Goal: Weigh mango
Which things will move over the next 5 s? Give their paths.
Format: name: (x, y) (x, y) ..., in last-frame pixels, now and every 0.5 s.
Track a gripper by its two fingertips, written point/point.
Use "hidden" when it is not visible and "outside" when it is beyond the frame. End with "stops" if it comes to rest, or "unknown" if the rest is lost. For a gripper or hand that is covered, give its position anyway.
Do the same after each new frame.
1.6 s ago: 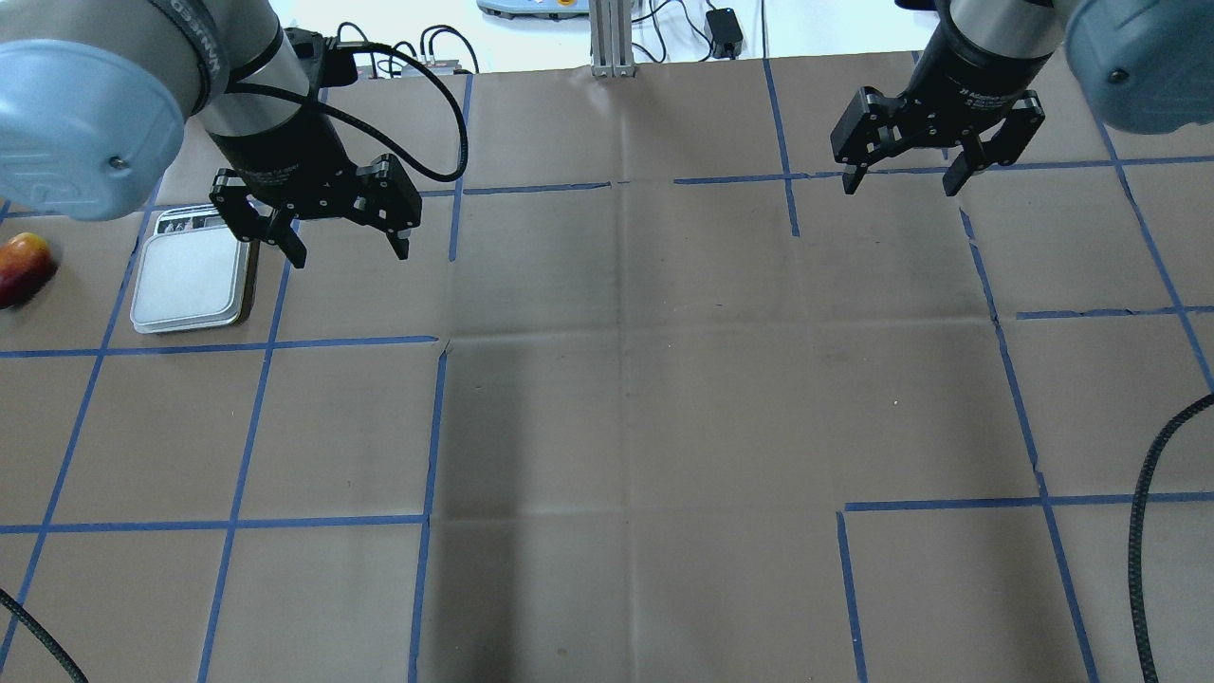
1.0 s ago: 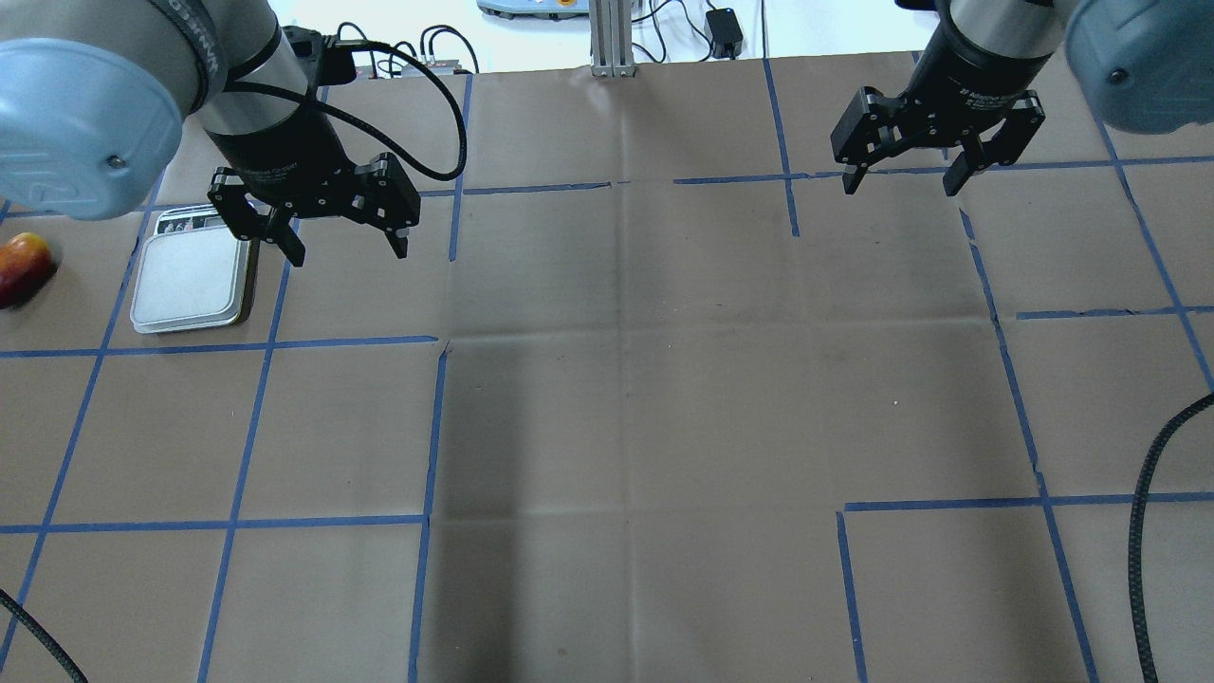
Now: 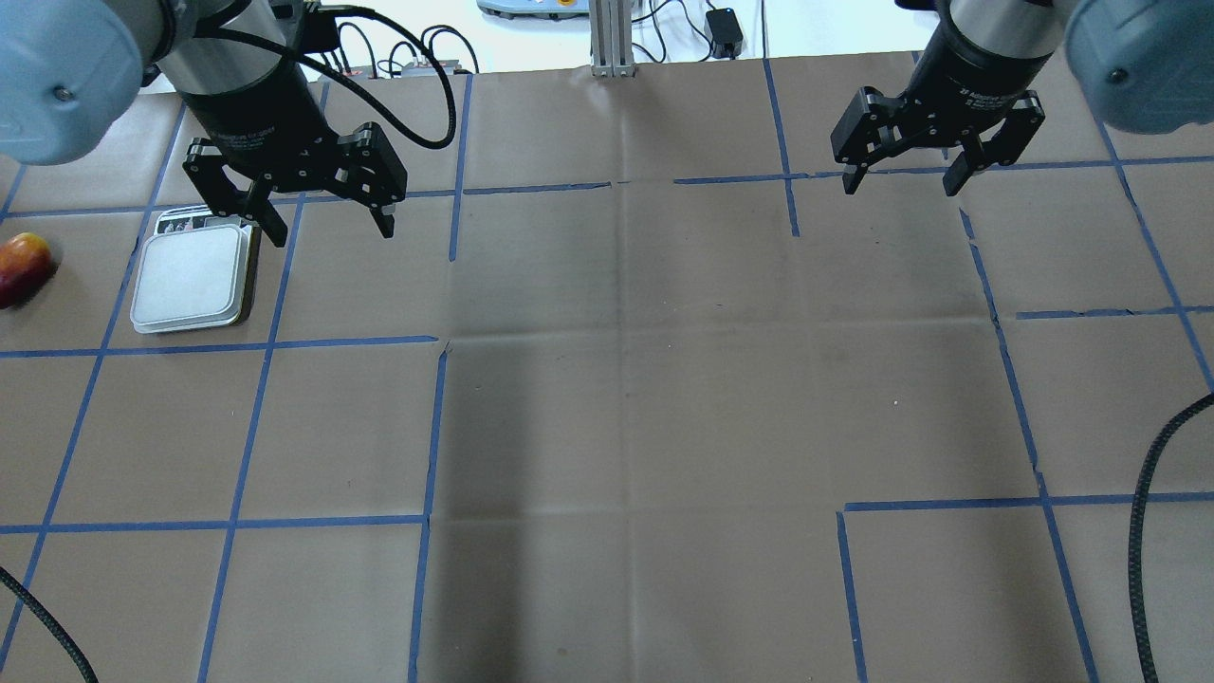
robot's left gripper: (289, 239)/(385, 231) (265, 213)/(359, 203) (164, 180)/(251, 174) (57, 176)/(140, 169) (27, 185)/(103, 172) outside/(67, 197) outside/(4, 235) outside outside/(34, 237) (5, 240)/(57, 246) outside/(39, 265)

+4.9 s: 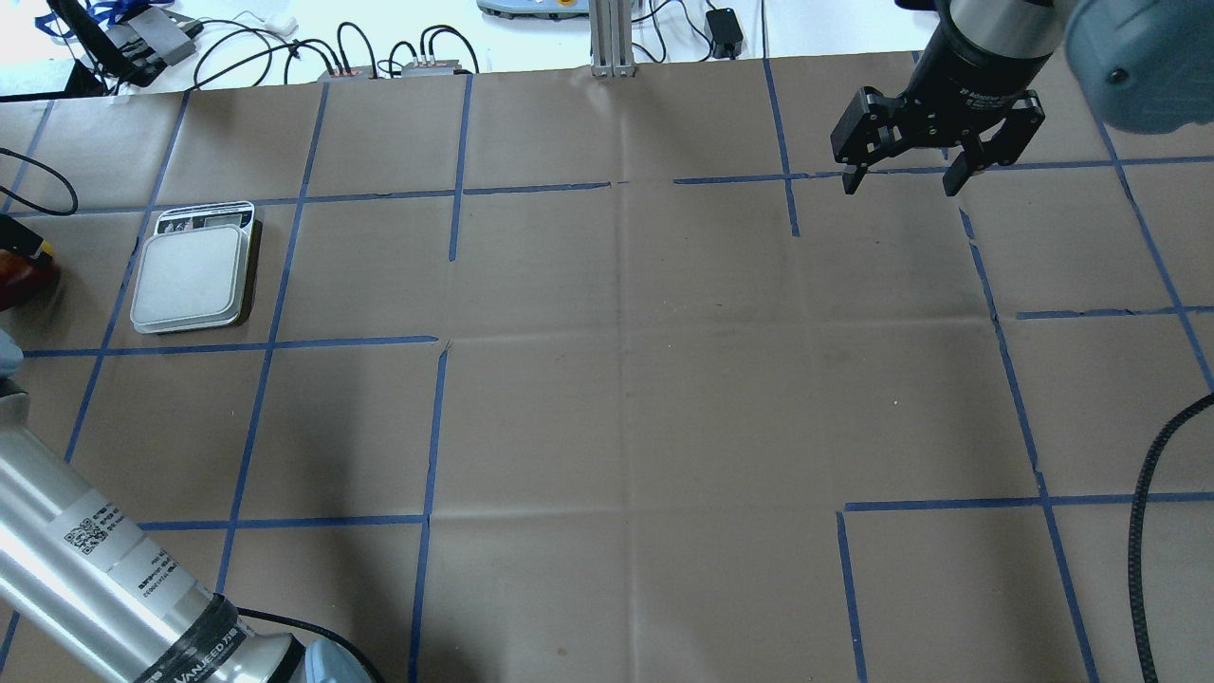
red-yellow mango: (19, 269) (18, 269) (17, 269) (11, 269) (28, 246) (53, 215) (81, 191) (129, 222) (163, 246) stops
robot's left gripper: outside/(46, 260) outside/(38, 274) outside/(41, 279) outside/(32, 287) outside/(14, 276) outside/(1, 231) (71, 203)/(118, 200) (140, 242)/(185, 238) (153, 257)/(197, 253) (134, 255)/(197, 250) (80, 224)/(155, 221)

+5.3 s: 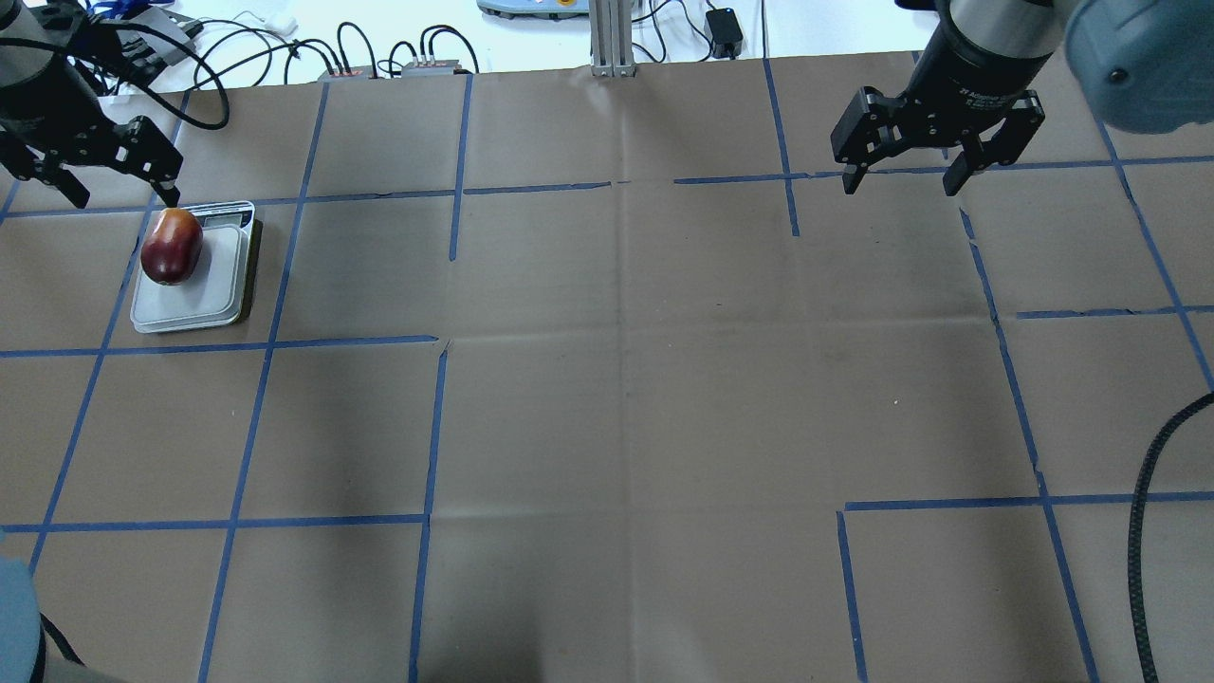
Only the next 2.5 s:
robot's left gripper: (90, 202)/(174, 201) (181, 192)/(273, 181) (280, 214)/(373, 204) (308, 278)/(403, 270) (309, 294)/(404, 286) (308, 296)/(402, 288)

